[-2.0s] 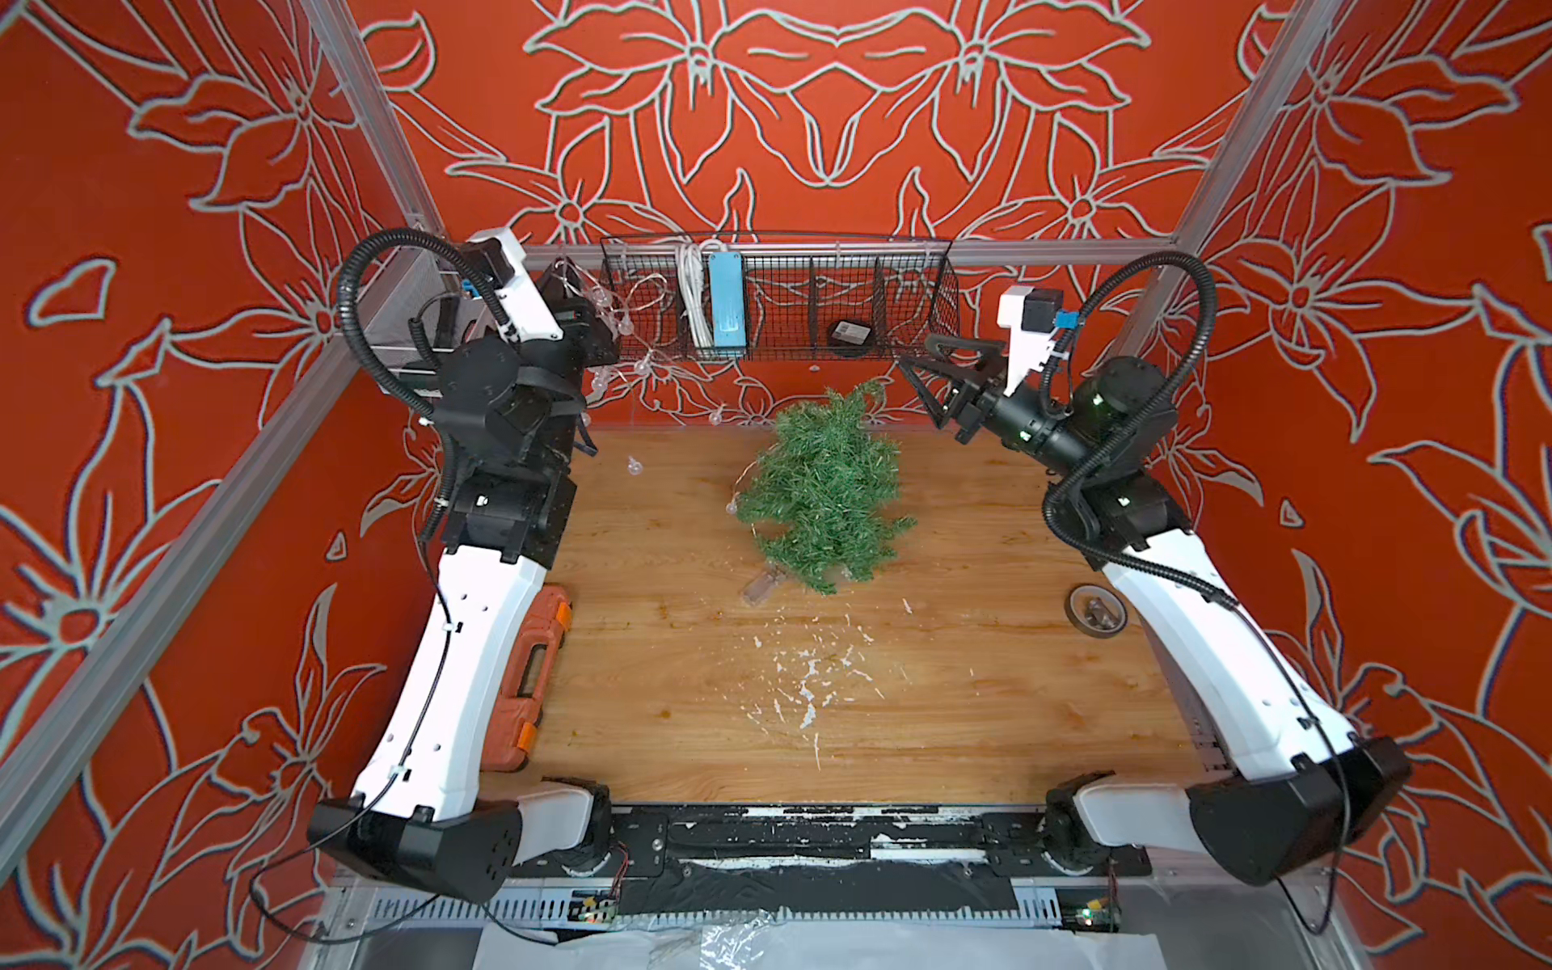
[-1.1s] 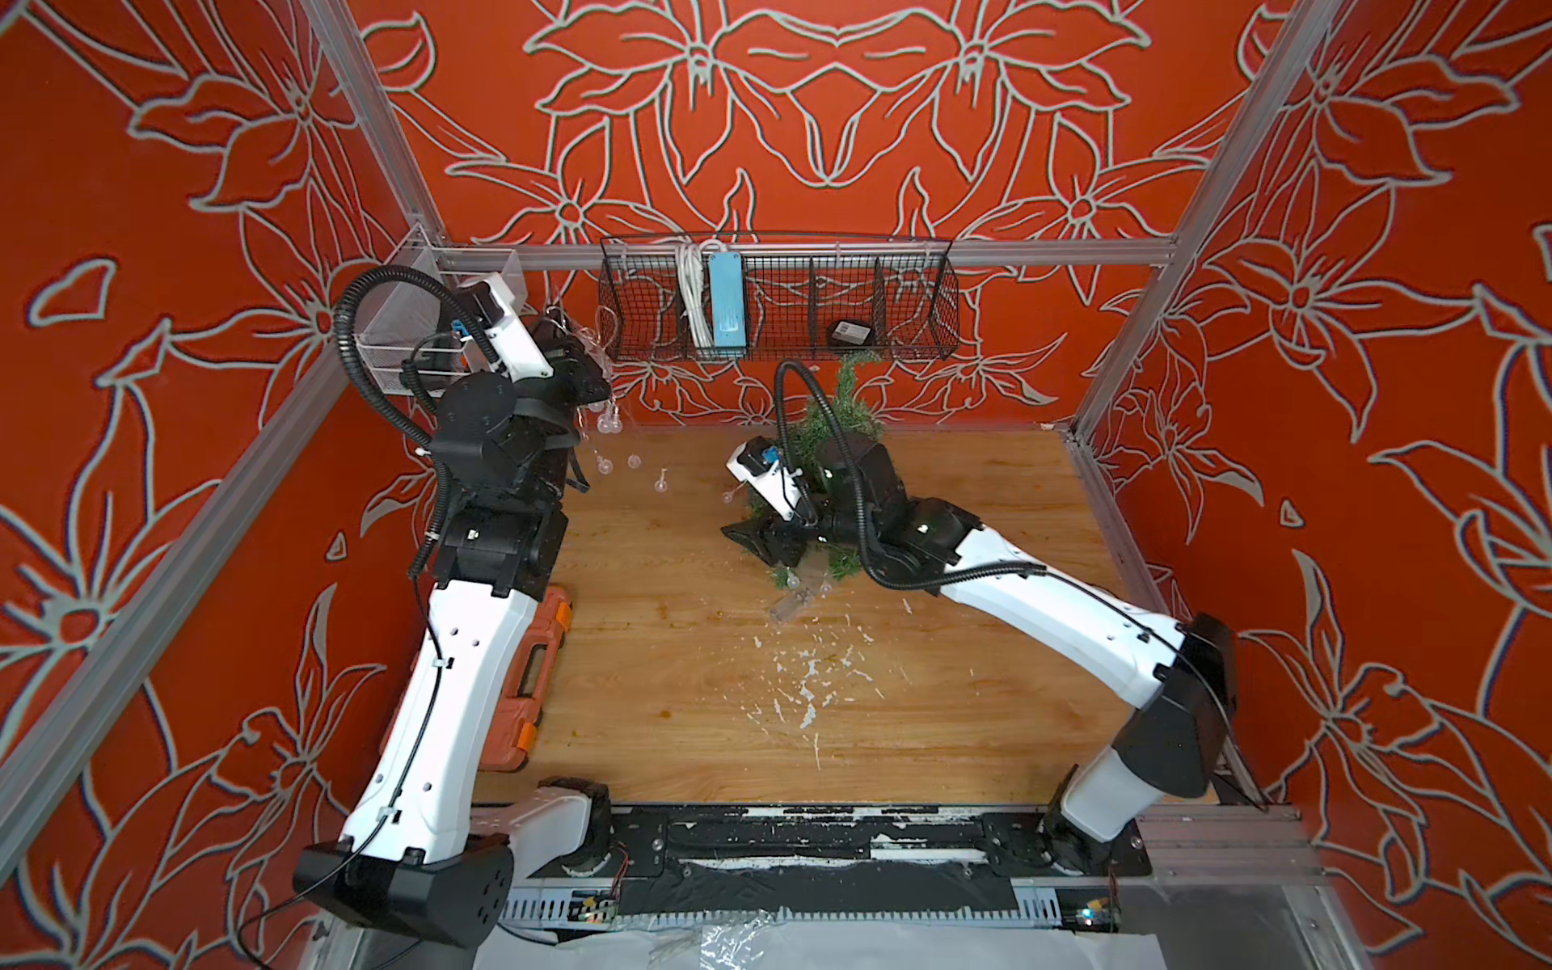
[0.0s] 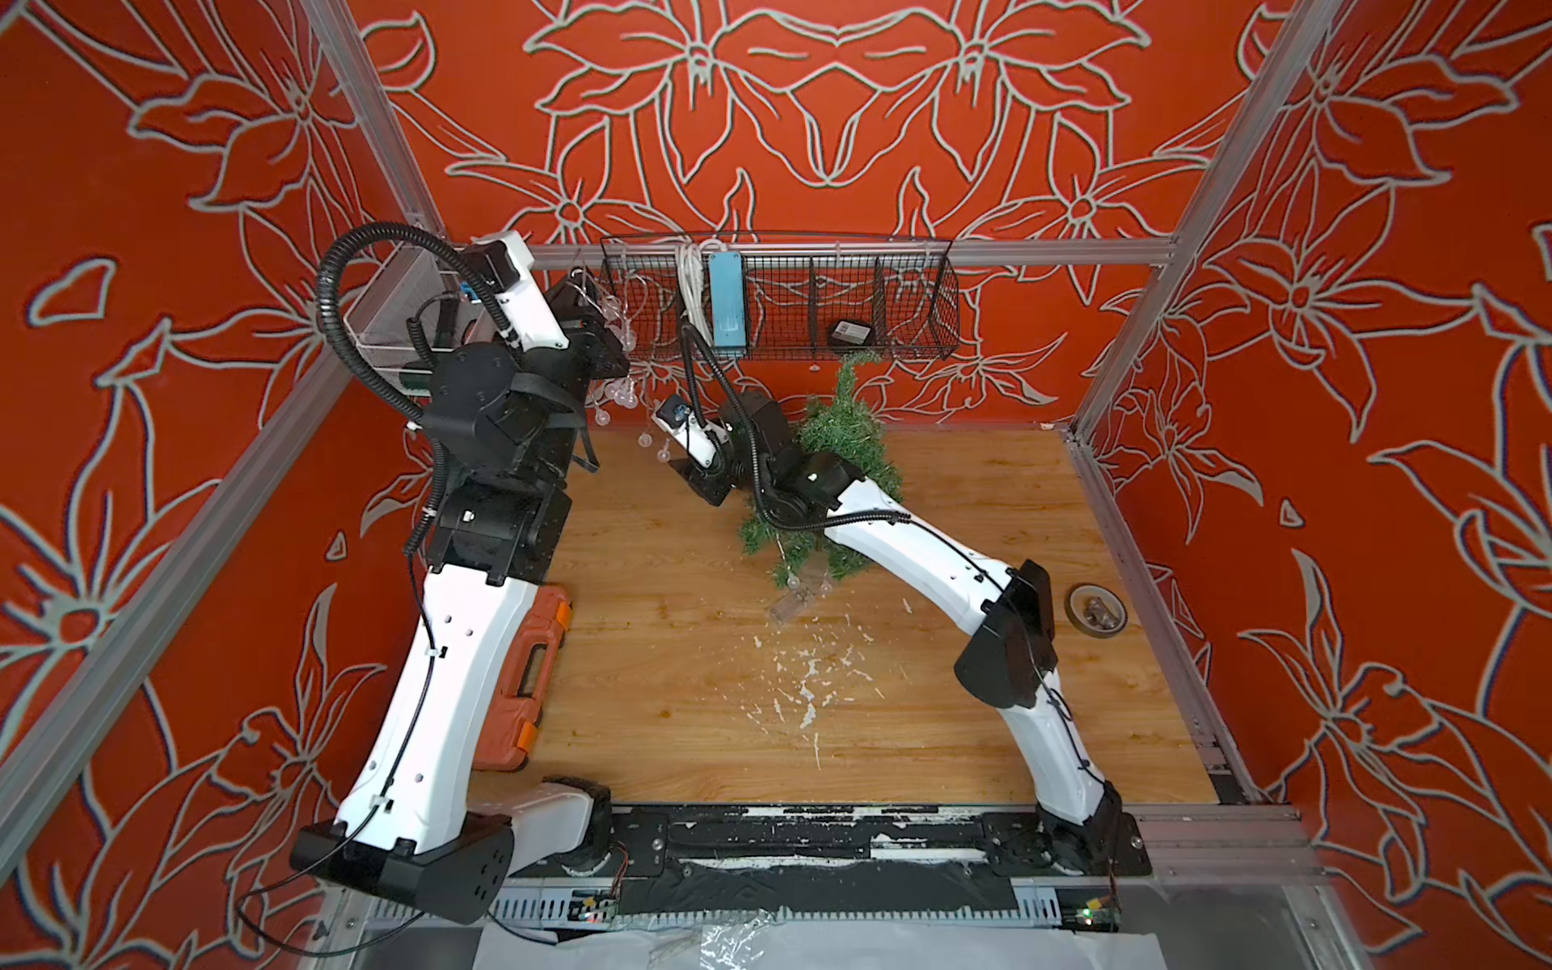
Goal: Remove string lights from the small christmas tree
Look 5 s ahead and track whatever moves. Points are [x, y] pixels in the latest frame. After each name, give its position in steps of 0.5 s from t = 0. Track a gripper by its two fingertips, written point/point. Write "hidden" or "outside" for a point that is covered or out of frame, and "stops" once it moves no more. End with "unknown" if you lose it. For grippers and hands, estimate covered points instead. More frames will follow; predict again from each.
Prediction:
clear bulb string lights: [645, 407] [649, 405] [650, 414] [667, 419] [702, 439] [770, 488] [775, 517] [743, 533] stops
robot's left gripper: [590, 272]/[592, 271] [594, 271]/[596, 270] [597, 273]/[599, 272] [598, 273]/[600, 273] [637, 298]/[639, 298] [755, 374]/[756, 375] [754, 423]/[756, 424] [752, 448]/[753, 449] stops
robot's right gripper: [671, 462]/[690, 437] [670, 444]/[671, 442] [664, 463]/[665, 462] [692, 407]/[692, 405] [759, 532]/[760, 530] [865, 549]/[866, 548] [846, 646]/[859, 637] [840, 627]/[873, 614] [812, 622]/[839, 610] [831, 618]/[833, 617] [888, 607]/[889, 606]

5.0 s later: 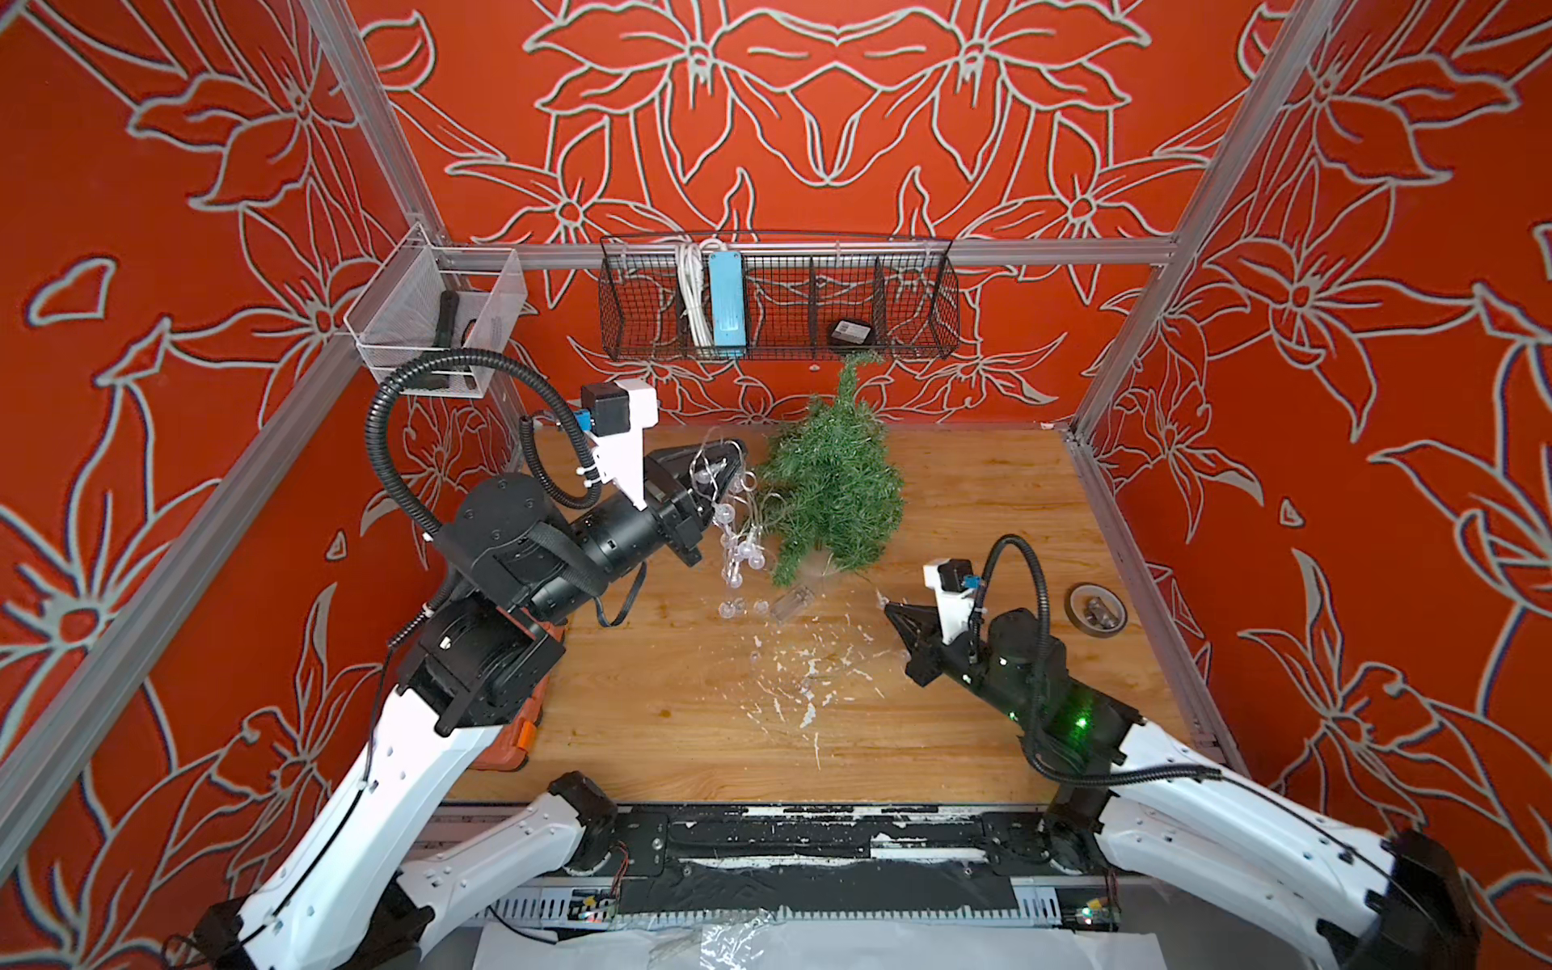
clear bulb string lights: [747, 541] [749, 534] [747, 539] [750, 541] [752, 543] [746, 545] [735, 548] [737, 548] [750, 559] [741, 562] [725, 565]
robot's left gripper: [745, 446]/[746, 447] [739, 435]/[740, 436] [733, 435]/[735, 436] [737, 442]/[739, 443] [739, 444]/[741, 445] [731, 448]/[733, 448] [723, 449]/[725, 450] [728, 442]/[730, 443] [729, 445]/[730, 446] [722, 455]/[723, 456] [710, 454]/[712, 455]
robot's right gripper: [885, 610]/[886, 609] [899, 576]/[901, 575] [830, 522]/[832, 521] [917, 559]/[919, 559] [965, 586]/[967, 586] [827, 541]/[828, 540] [826, 556]/[827, 555] [925, 630]/[927, 630] [955, 661]/[957, 660] [886, 671]/[887, 670] [838, 709]/[839, 708]

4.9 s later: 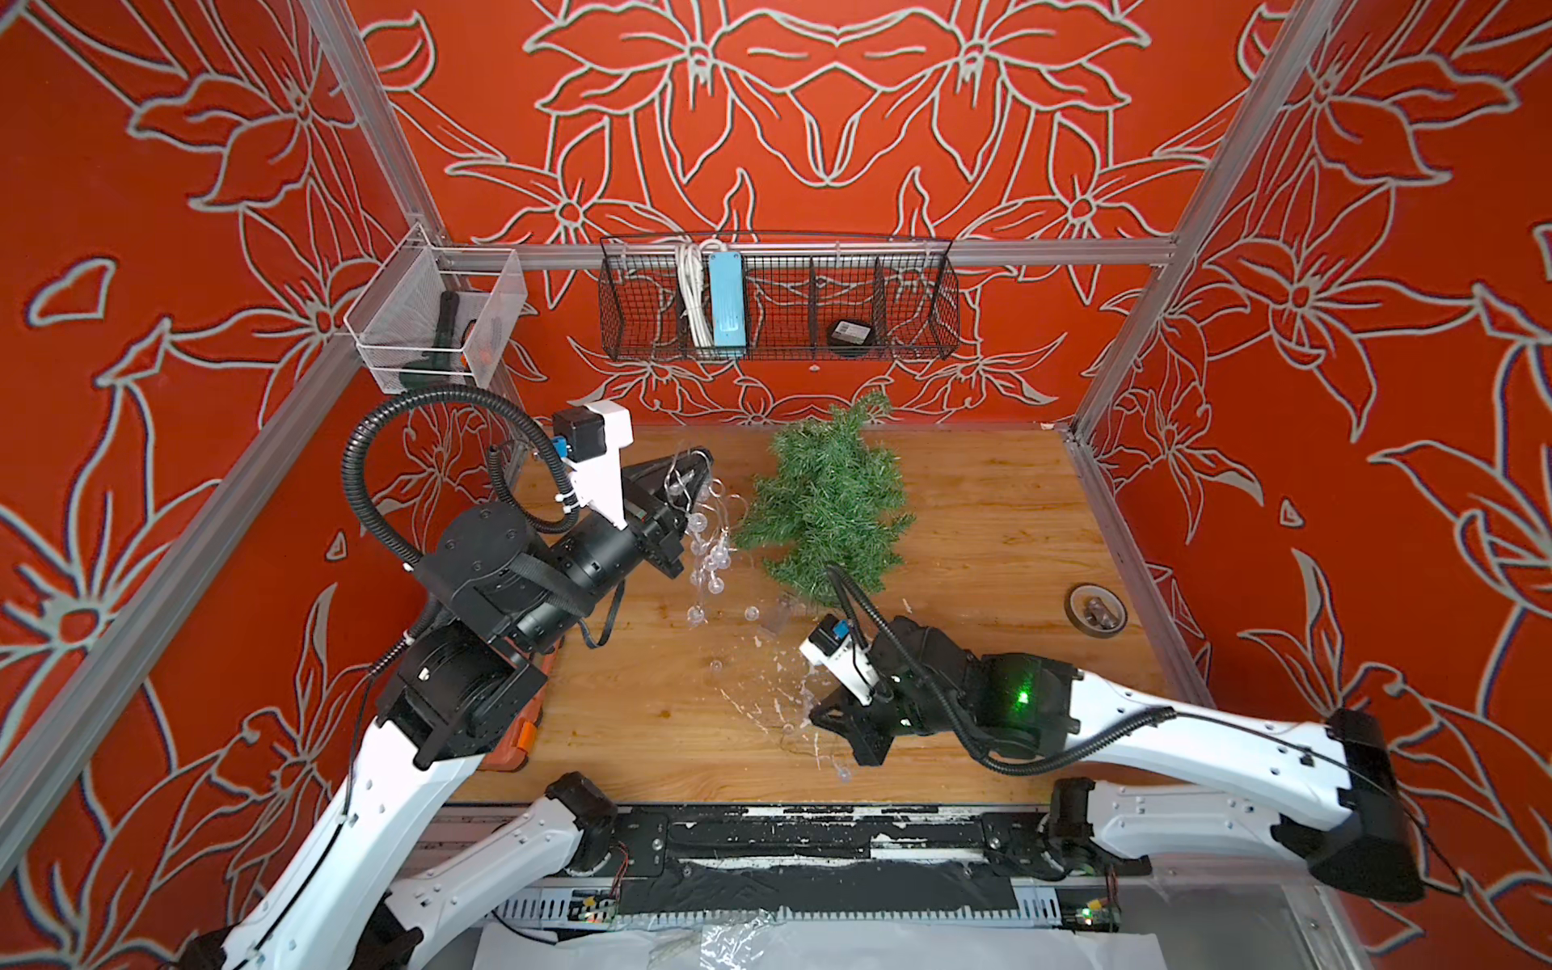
clear bulb string lights: [723, 565] [733, 565] [744, 564] [766, 543] [827, 460] [858, 432] [876, 396] [892, 366] [871, 357] [854, 341] [858, 343]
robot's left gripper: [710, 454]/[712, 455] [706, 453]/[707, 454] [710, 456]/[711, 457] [738, 441]/[740, 442] [838, 300]/[839, 301] [891, 284]/[891, 285] [894, 175]/[894, 176] [909, 188]/[910, 190] [849, 201]/[850, 202] [846, 199]/[847, 200] [914, 171]/[915, 173]
robot's right gripper: [811, 719]/[812, 718] [985, 649]/[987, 649] [1077, 520]/[1079, 520] [1063, 426]/[1065, 427] [1084, 396]/[1086, 396] [1075, 382]/[1077, 382] [1086, 351]/[1088, 352] [1075, 318]/[1076, 319] [1002, 295]/[1003, 295] [946, 297]/[947, 297] [964, 303]/[965, 303]

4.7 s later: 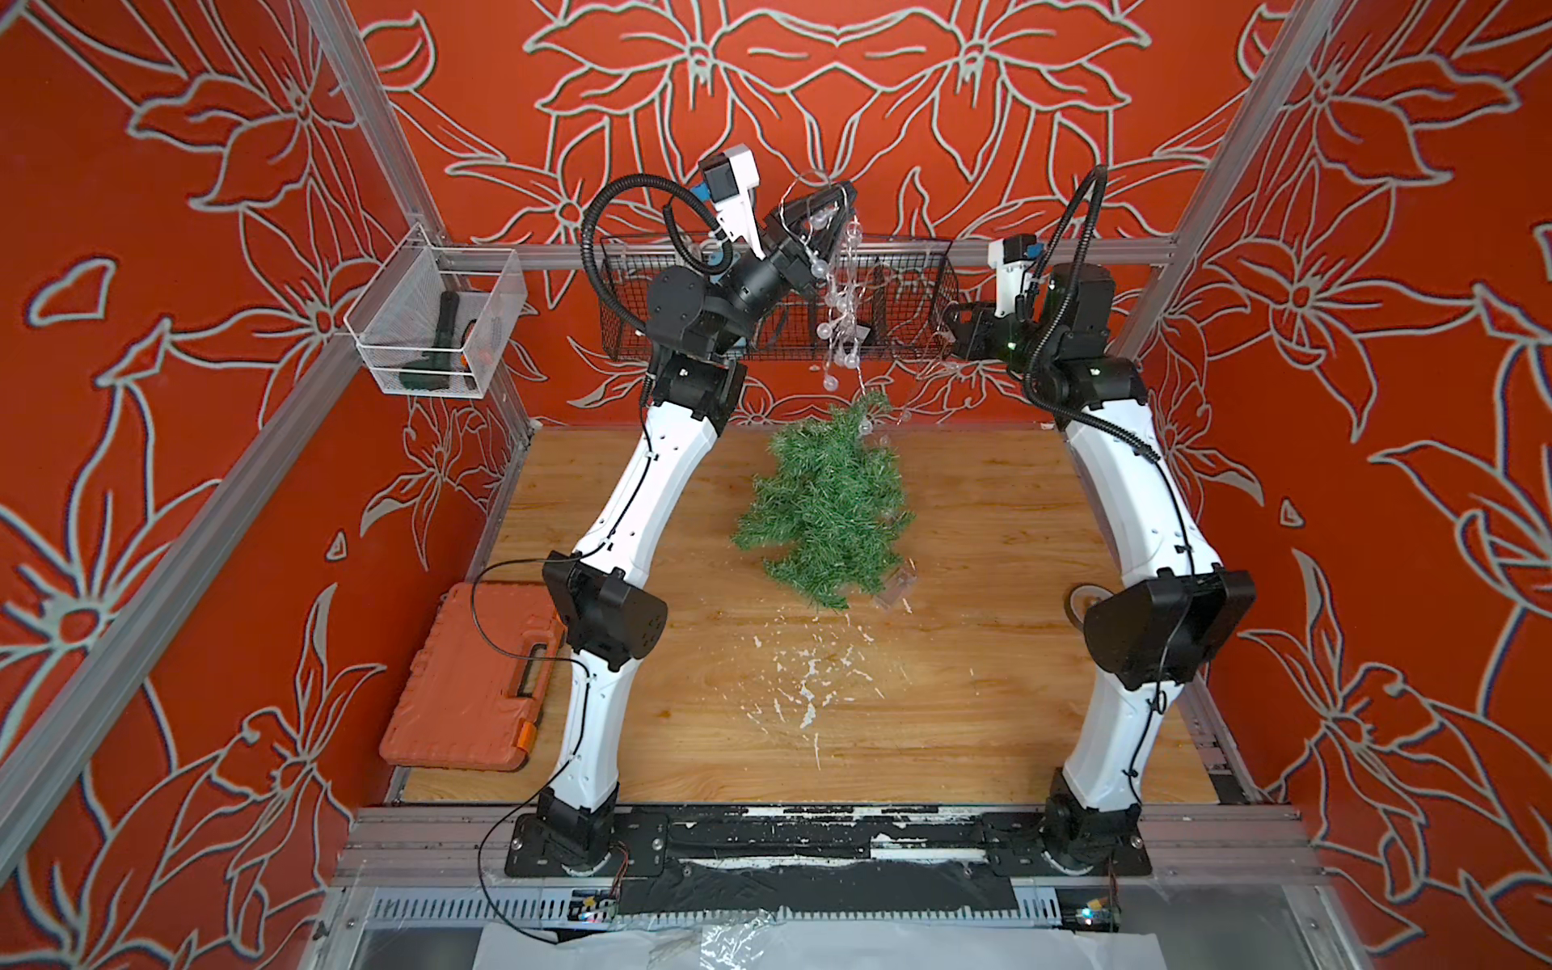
clear bulb string lights: [849, 335] [864, 349] [880, 364] [895, 378] [893, 378] [855, 372] [792, 362] [730, 352] [604, 378] [694, 558] [781, 630]
robot's left gripper: [852, 188]/[853, 189] [919, 165]/[920, 168] [897, 237]/[898, 238] [910, 289]/[911, 290] [917, 294]/[926, 307] [915, 287]/[924, 298] [894, 263]/[895, 264] [732, 214]/[734, 214] [592, 248]/[594, 247] [664, 388]/[665, 388] [753, 552]/[755, 552]
robot's right gripper: [944, 310]/[945, 310] [972, 291]/[973, 291] [929, 284]/[930, 284] [920, 268]/[920, 268] [895, 255]/[896, 255] [882, 272]/[883, 271] [879, 325]/[892, 317] [895, 382]/[915, 375] [931, 399]/[954, 392] [948, 454]/[971, 449] [949, 492]/[972, 488]

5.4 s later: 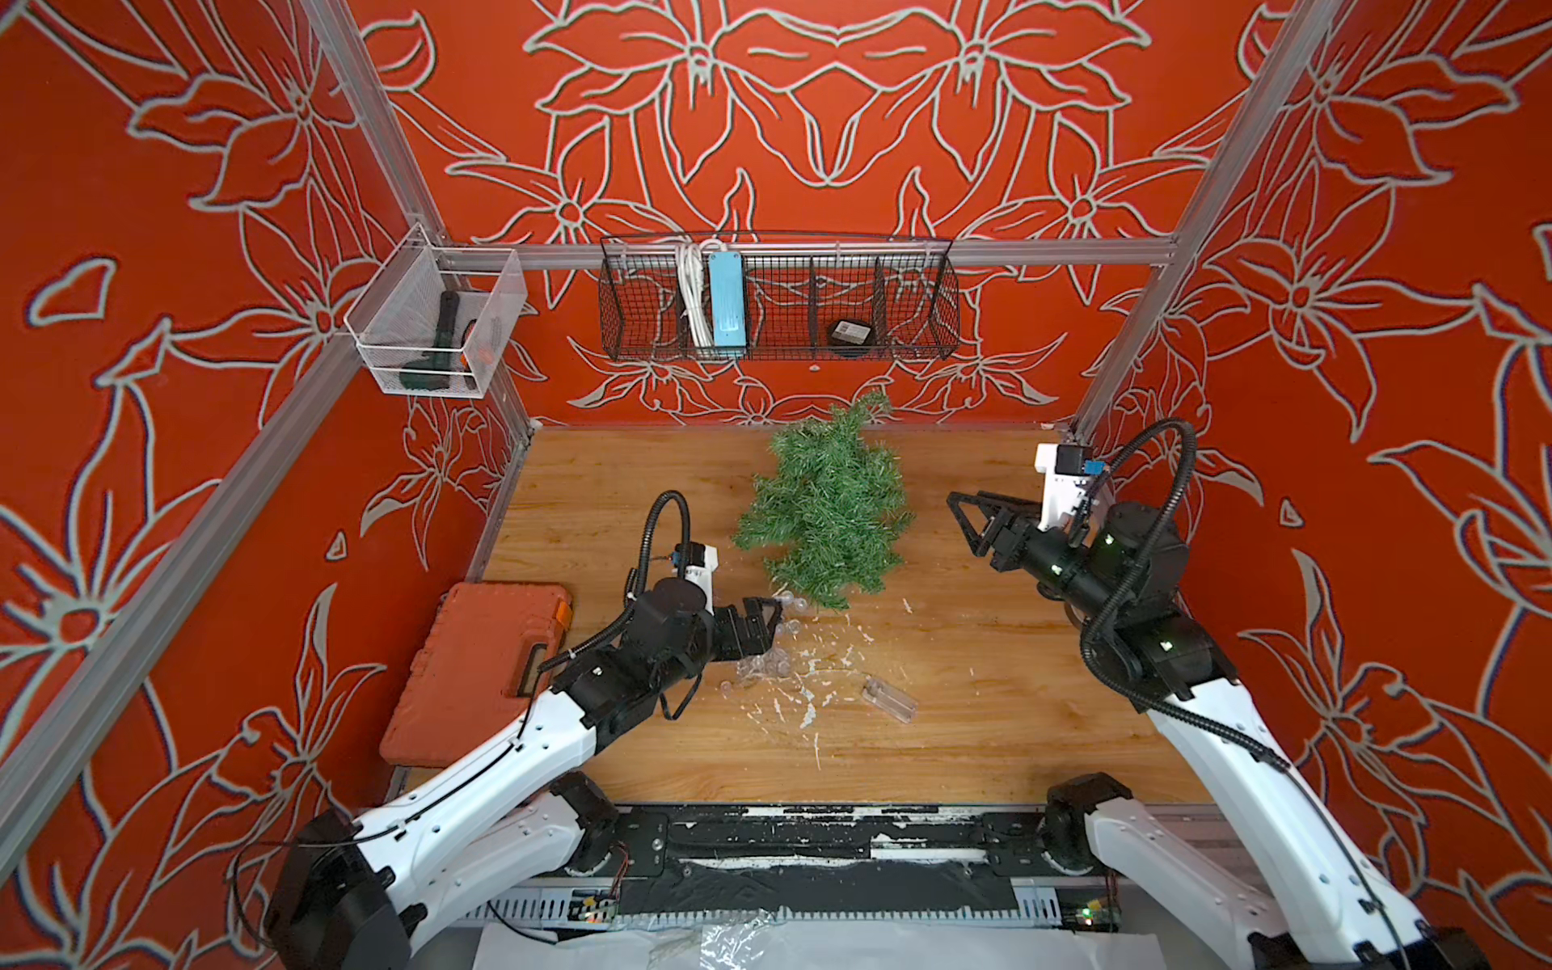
robot's left gripper: [727, 611]/[779, 606] [676, 592]/[737, 581] [601, 556]/[661, 546] [606, 591]/[664, 589] [603, 580]/[662, 577] [603, 580]/[662, 577] [603, 580]/[662, 577] [603, 580]/[662, 577] [600, 572]/[659, 567] [592, 537]/[653, 528] [612, 547]/[671, 550]
robot's right gripper: [950, 496]/[975, 496] [960, 509]/[1010, 524] [981, 514]/[1034, 537] [991, 511]/[1051, 531] [1016, 565]/[1082, 574] [996, 568]/[1058, 571] stops

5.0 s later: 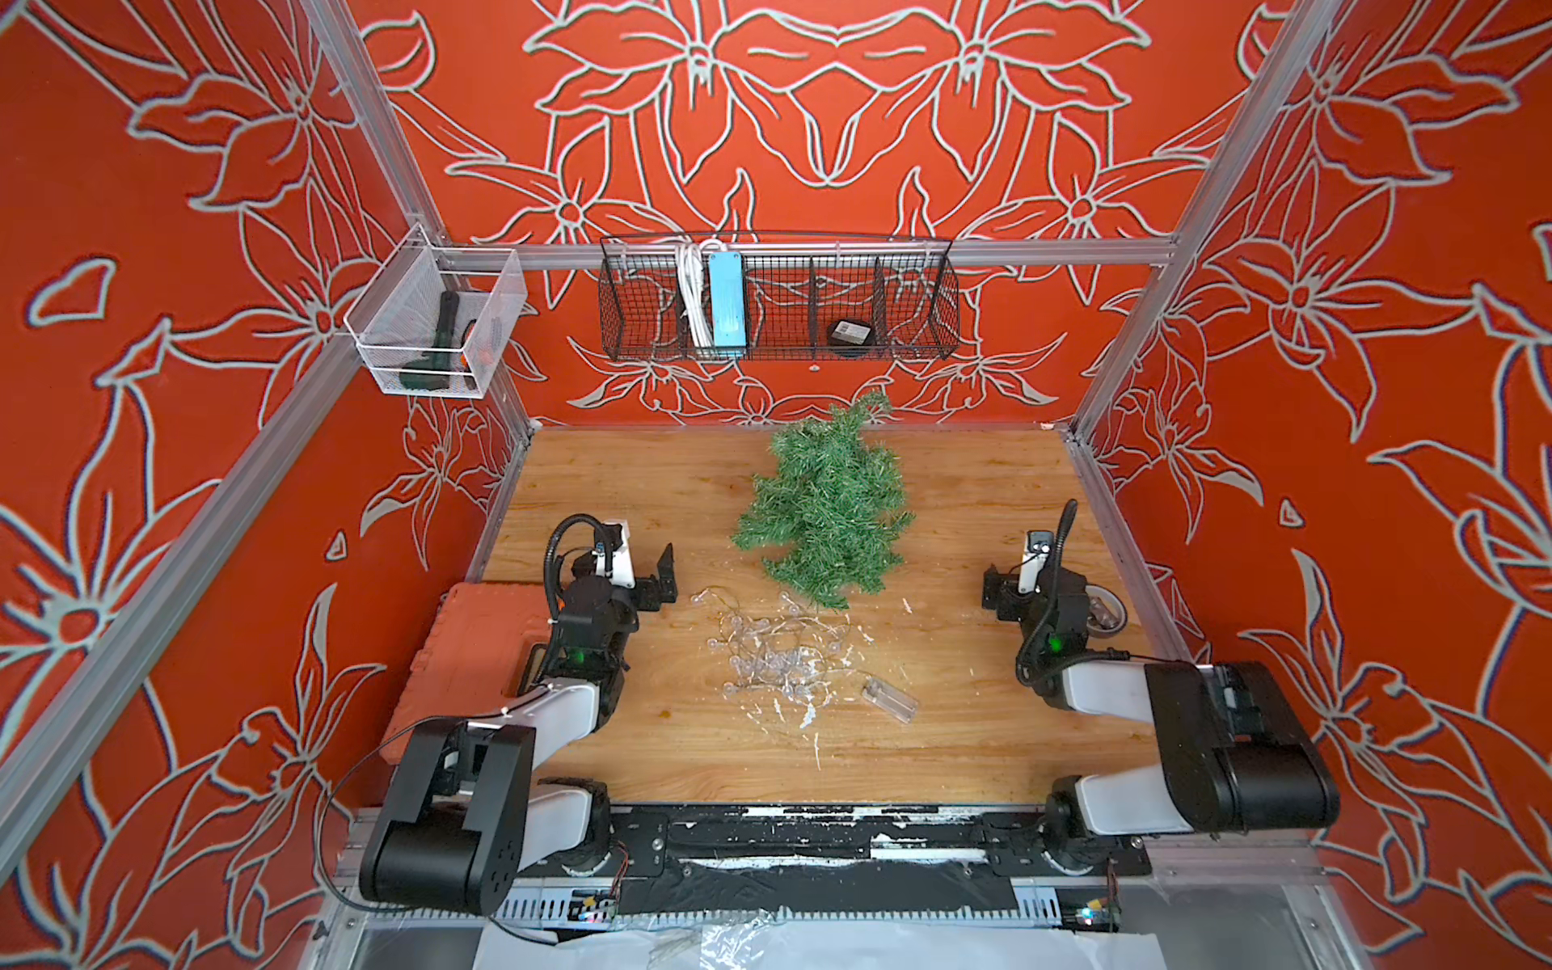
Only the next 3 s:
robot's left gripper: [613, 545]/[671, 548] [615, 580]/[671, 583] stops
robot's right gripper: [994, 567]/[1055, 569] [994, 567]/[1055, 569] [995, 565]/[1056, 568] [994, 565]/[1055, 568] [1026, 498]/[1098, 500] [984, 576]/[1043, 574] [985, 567]/[1043, 565]

